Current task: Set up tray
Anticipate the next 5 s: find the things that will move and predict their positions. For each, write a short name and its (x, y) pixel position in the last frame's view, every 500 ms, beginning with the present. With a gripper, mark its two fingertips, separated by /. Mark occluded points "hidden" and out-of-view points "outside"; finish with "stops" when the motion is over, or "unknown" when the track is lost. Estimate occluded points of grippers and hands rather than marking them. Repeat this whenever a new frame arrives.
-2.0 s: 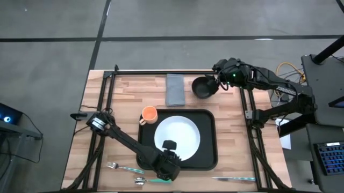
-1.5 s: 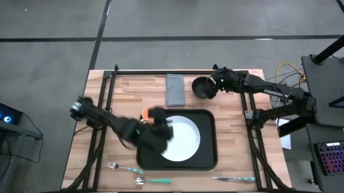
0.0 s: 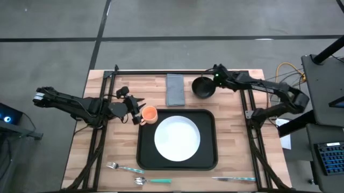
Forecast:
black bowl: (204, 87) (204, 87) (205, 87) (206, 86) (207, 85) (196, 109) (182, 128) (179, 132) (176, 136) stops
robot's right gripper: (215, 80)/(215, 80) (214, 81)/(217, 80) (210, 84)/(215, 82) (213, 84)/(214, 83) (217, 80)/(217, 80) (202, 100)/(202, 100) (187, 117)/(187, 117) (181, 123)/(181, 123) (180, 125)/(180, 125) stops

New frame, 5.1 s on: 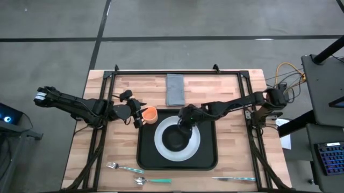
robot's left gripper: (146, 104)/(147, 107) (146, 104)/(147, 107) (146, 104)/(148, 107) (147, 107)/(148, 110) (147, 108)/(149, 111) (147, 109)/(148, 112) stops
robot's right gripper: (179, 125)/(179, 124) (182, 101)/(184, 99) (181, 83)/(185, 82) (183, 89)/(187, 88) (182, 79)/(185, 80) (182, 79)/(186, 79) (181, 77)/(184, 78) (179, 76)/(183, 76) (179, 76)/(183, 77) (179, 78)/(182, 78) (181, 79)/(181, 79)

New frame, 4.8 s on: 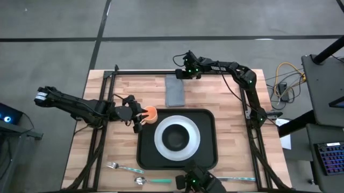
gray napkin: (175, 91) (174, 92) (180, 90) (186, 89) (191, 87) (191, 87) (191, 87) (191, 87) (191, 87) (191, 88) (194, 89)
robot's right gripper: (181, 79)/(181, 79) (179, 79)/(179, 79) (188, 75)/(188, 75) (205, 81)/(205, 81) (198, 83)/(199, 83) (202, 79)/(208, 81) (201, 81)/(206, 83) (199, 79)/(204, 82) (200, 81)/(205, 83) (202, 83)/(204, 84) (200, 81)/(200, 81)

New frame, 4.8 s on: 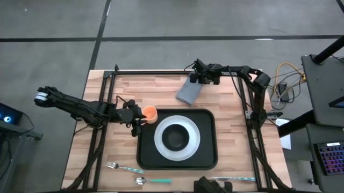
gray napkin: (191, 88) (199, 92) (207, 95) (209, 109) (207, 128) (206, 148) (209, 154) (212, 149) (213, 144) (213, 142) (213, 140)
robot's right gripper: (201, 83)/(201, 83) (202, 79)/(202, 79) (207, 88)/(207, 88) (212, 102)/(212, 102) (213, 119)/(213, 119) (205, 150)/(205, 150) (214, 145)/(214, 145) (217, 137)/(217, 137) (212, 131)/(212, 131) (215, 124)/(215, 124) (214, 126)/(216, 124)

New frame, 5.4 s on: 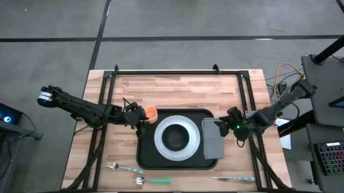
black bowl: (175, 138) (175, 138) (175, 138) (175, 138) (172, 137) (170, 137) (169, 138) stops
white plate: (177, 138) (177, 138) (177, 138) (177, 138) (174, 138) (172, 138) (170, 138) stops
robot's right gripper: (214, 122)/(218, 118) (205, 133)/(207, 130) (202, 136)/(202, 136) (200, 138)/(200, 138) (196, 139)/(196, 139) (205, 135)/(205, 135) (209, 137)/(209, 137) (206, 140)/(206, 140) (201, 140)/(201, 140) (199, 138)/(199, 138) (196, 135)/(196, 135)

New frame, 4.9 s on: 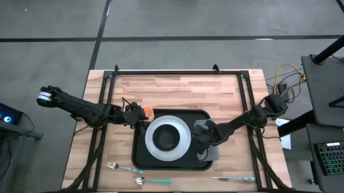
black bowl: (166, 138) (166, 138) (166, 138) (165, 138) (162, 136) (159, 135) stops
gray napkin: (207, 140) (207, 140) (207, 140) (206, 140) (203, 139) (200, 137) stops
white plate: (168, 138) (168, 138) (168, 138) (167, 138) (164, 137) (161, 136) stops
black tray: (173, 140) (173, 140) (173, 140) (172, 140) (168, 139) (166, 137) stops
orange mug: (145, 114) (145, 114) (145, 114) (145, 114) (142, 114) (140, 112) stops
robot's right gripper: (198, 136)/(198, 136) (199, 149)/(199, 149) (203, 149)/(203, 149) (199, 146)/(199, 146) (194, 145)/(194, 145) (192, 142)/(192, 142) (190, 138)/(190, 137) (187, 123)/(190, 119) (187, 123)/(192, 120) (185, 125)/(190, 122) (187, 124)/(189, 123)

